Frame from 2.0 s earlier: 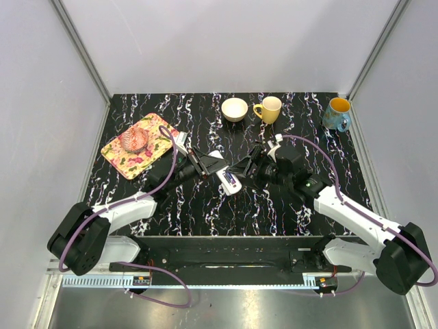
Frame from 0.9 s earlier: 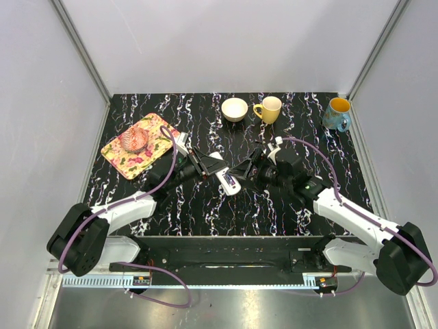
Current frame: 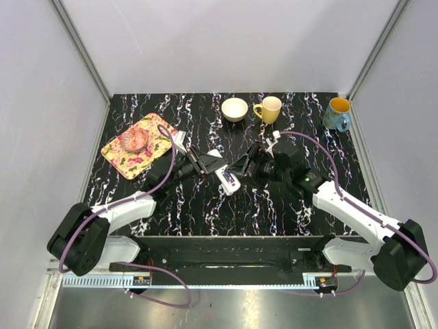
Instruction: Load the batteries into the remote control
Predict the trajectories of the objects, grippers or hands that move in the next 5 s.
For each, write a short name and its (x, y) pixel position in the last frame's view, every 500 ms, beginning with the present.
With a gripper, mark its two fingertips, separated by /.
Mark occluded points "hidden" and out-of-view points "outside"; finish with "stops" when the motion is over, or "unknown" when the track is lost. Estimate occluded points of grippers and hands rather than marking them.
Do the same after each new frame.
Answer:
white remote control: (224, 171) (227, 174) (227, 173) (227, 171) (229, 172) (233, 175) (232, 175) (232, 176) (218, 182) (204, 188) (201, 190)
robot's left gripper: (226, 161)/(227, 159) (230, 164)/(231, 163) (229, 163)/(230, 161) (229, 162)/(230, 161) (232, 163)/(232, 161) (238, 166)/(238, 164) (238, 166)/(238, 164) (238, 167)/(238, 165) (228, 171)/(228, 170) (207, 178)/(207, 178) (205, 182)/(206, 181)
robot's right gripper: (227, 170)/(240, 180) (228, 173)/(243, 184) (228, 173)/(242, 184) (227, 169)/(242, 180) (231, 174)/(247, 177) (231, 182)/(241, 182) (233, 179)/(236, 180) (230, 178)/(238, 181) (247, 160)/(261, 162) (240, 185)/(254, 185) (227, 187)/(241, 183)

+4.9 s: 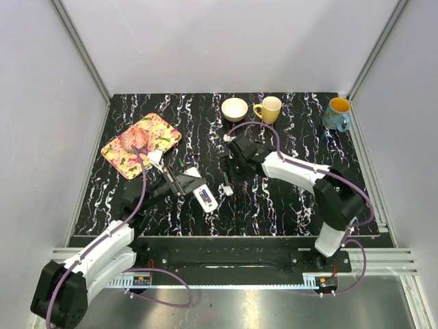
white remote control: (201, 190) (202, 192) (202, 192) (203, 191) (211, 186) (223, 179) (230, 177) (231, 179) stops
small white battery cover: (227, 188) (227, 188) (230, 187) (235, 190) (245, 185) (246, 182) (242, 186) (239, 186) stops
robot's left gripper: (205, 180)/(206, 179) (205, 182)/(206, 181) (206, 182)/(206, 182) (206, 182)/(207, 182) (211, 176)/(212, 175) (230, 169)/(231, 167) (232, 169)/(233, 167) (232, 171)/(233, 169) stops
robot's right gripper: (225, 184)/(239, 180) (225, 190)/(238, 185) (227, 190)/(236, 185) (229, 189)/(234, 187) (246, 185)/(251, 183) (247, 185)/(252, 183) (239, 185)/(245, 183) (237, 187)/(243, 185) stops

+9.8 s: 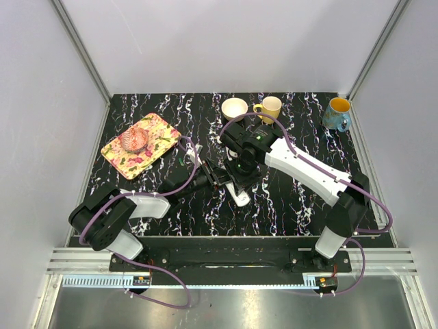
robot's right gripper: (239, 193)/(245, 190) (237, 193)/(247, 189) (235, 190)/(249, 184) (230, 183)/(247, 177) (240, 188)/(259, 183) (231, 193)/(247, 187) (228, 197)/(242, 189) (228, 198)/(242, 191) (227, 198)/(240, 192) (229, 194)/(240, 189) (231, 194)/(235, 193)

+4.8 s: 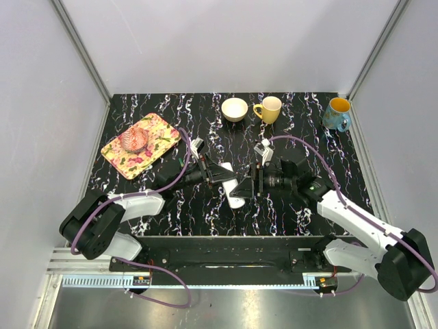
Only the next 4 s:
white remote control: (232, 185) (236, 181) (240, 177) (266, 165) (269, 165) (266, 167) stops
small white battery cover: (235, 195) (240, 191) (245, 188) hidden hidden hidden hidden hidden hidden
robot's left gripper: (238, 177)/(238, 175) (237, 177)/(237, 176) (228, 172)/(229, 163) (192, 170)/(200, 162) (185, 183)/(196, 175) (185, 186)/(196, 178) (185, 187)/(196, 179) (185, 189)/(197, 180) (175, 190)/(192, 180)
robot's right gripper: (231, 194)/(238, 192) (232, 194)/(234, 194) (237, 192)/(239, 191) (279, 170)/(284, 170) (275, 174)/(279, 172) (272, 175)/(275, 173) (266, 179)/(275, 174) (249, 186)/(262, 179) (262, 165)/(286, 164)

